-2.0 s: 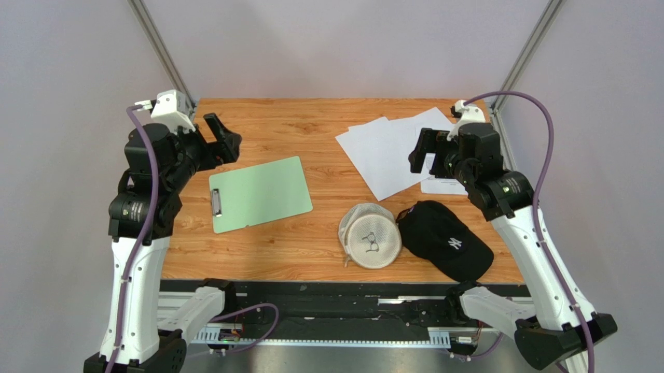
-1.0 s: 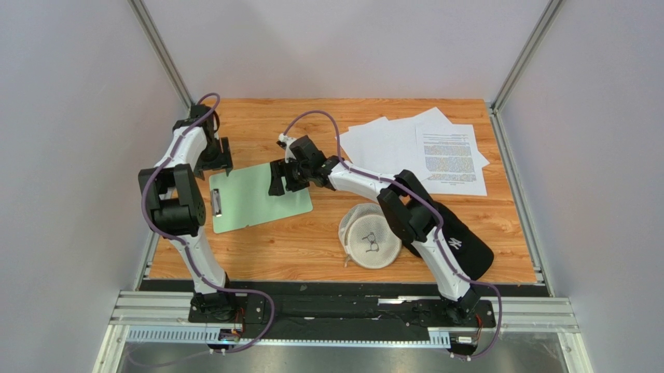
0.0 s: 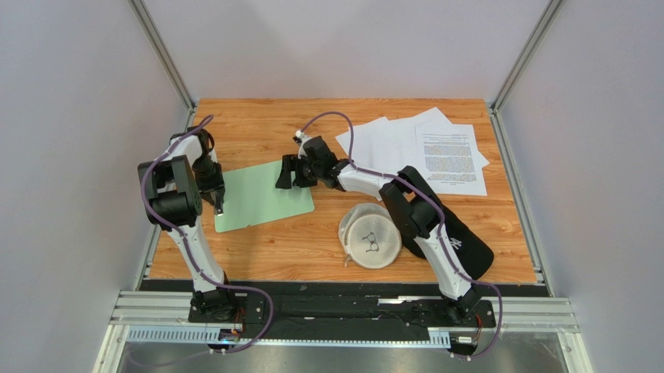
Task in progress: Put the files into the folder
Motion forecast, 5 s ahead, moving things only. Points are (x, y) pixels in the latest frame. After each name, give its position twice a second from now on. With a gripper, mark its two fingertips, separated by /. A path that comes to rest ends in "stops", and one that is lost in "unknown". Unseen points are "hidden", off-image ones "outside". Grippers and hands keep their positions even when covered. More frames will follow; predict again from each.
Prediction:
robot's left gripper: (214, 204)/(223, 201) (214, 196)/(240, 192) (319, 130)/(334, 128) (362, 152)/(367, 149) (360, 153)/(364, 150) (360, 153)/(364, 151) stops
robot's right gripper: (279, 185)/(295, 184) (304, 165)/(328, 166) (392, 153)/(413, 166) (398, 172)/(420, 187) (387, 173)/(404, 189) (380, 167)/(395, 183) (374, 167)/(388, 184) (397, 161)/(418, 174) (403, 161)/(427, 163) (397, 164)/(418, 164) (390, 164)/(407, 166)

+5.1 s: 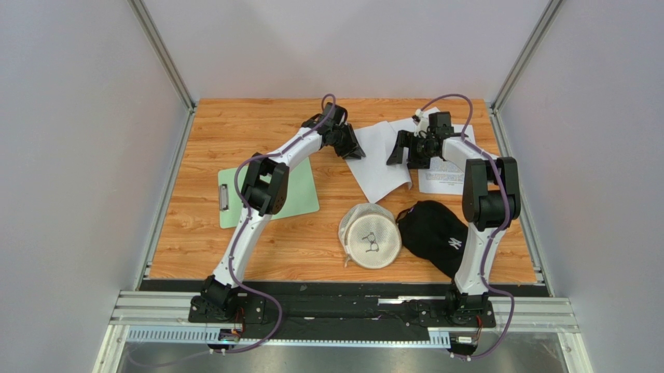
blank white paper sheet: (380, 161) (376, 159) (375, 159) (375, 159) (377, 160) (380, 160) (382, 162) (380, 156) (361, 142) (285, 171) (265, 203)
robot's left gripper: (362, 158)/(365, 156) (362, 158)/(365, 156) (361, 159)/(365, 157) (361, 159)/(364, 157) (361, 159)/(364, 157) (361, 160)/(364, 158) (360, 160)/(364, 158) (360, 160)/(364, 158) (299, 134)/(315, 126) (213, 185)/(232, 172) (205, 192)/(221, 178)
robot's right gripper: (389, 163)/(406, 167) (385, 153)/(397, 167) (387, 147)/(395, 163) (391, 147)/(397, 161) (392, 149)/(397, 162) (393, 146)/(398, 159) (394, 159)/(402, 168) (403, 161)/(404, 162) (357, 132)/(357, 132) (287, 168)/(287, 168) (299, 188)/(299, 188)

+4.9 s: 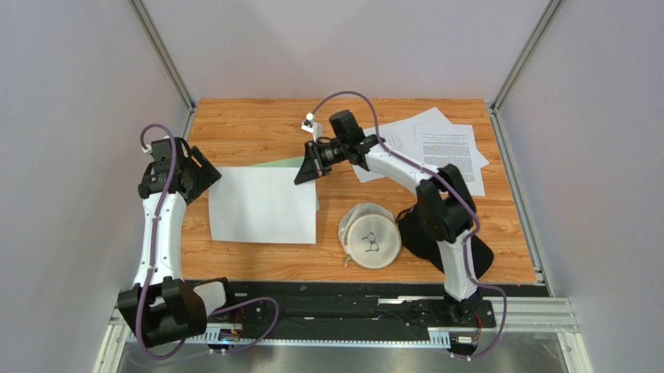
blank white paper sheet: (264, 204) (273, 196) (274, 199) (273, 200) (271, 196) (273, 191) (274, 190) stops
robot's left gripper: (200, 192)/(218, 177) (239, 191)/(249, 183) (255, 194)/(262, 187) (255, 195)/(261, 188) (253, 193)/(263, 184) (221, 186)/(235, 181) (217, 196)/(230, 192) (214, 194)/(224, 191) (216, 195)/(230, 191) (220, 197)/(230, 194) (225, 197)/(232, 195)
robot's right gripper: (295, 182)/(295, 182) (299, 175)/(299, 175) (299, 180)/(305, 177) (309, 187)/(319, 188) (307, 177)/(307, 177) (306, 173)/(306, 173) stops

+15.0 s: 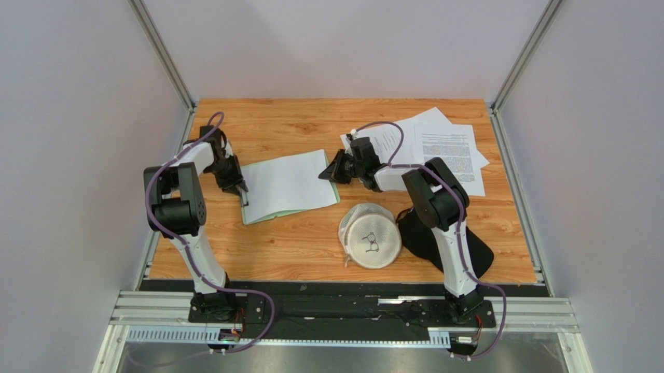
paper sheet with printed text: (450, 160) (450, 160) (450, 160) (450, 160) (450, 160) (453, 163) (433, 157) (432, 158) (430, 157) (428, 153) (430, 151)
robot's left gripper: (241, 193)/(247, 190) (239, 194)/(246, 191) (225, 177)/(249, 170) (336, 136)/(352, 135) (371, 147)/(387, 142) (427, 154)/(438, 150) (415, 159)/(426, 156) (408, 164)/(417, 159) stops
robot's right gripper: (320, 177)/(320, 177) (318, 174)/(322, 176) (324, 168)/(344, 170) (426, 136)/(446, 147) (453, 164)/(473, 178) (464, 179)/(483, 194) (441, 168)/(460, 183) (450, 168)/(471, 180) (440, 166)/(458, 178) (427, 163)/(441, 177) (431, 151)/(441, 168)

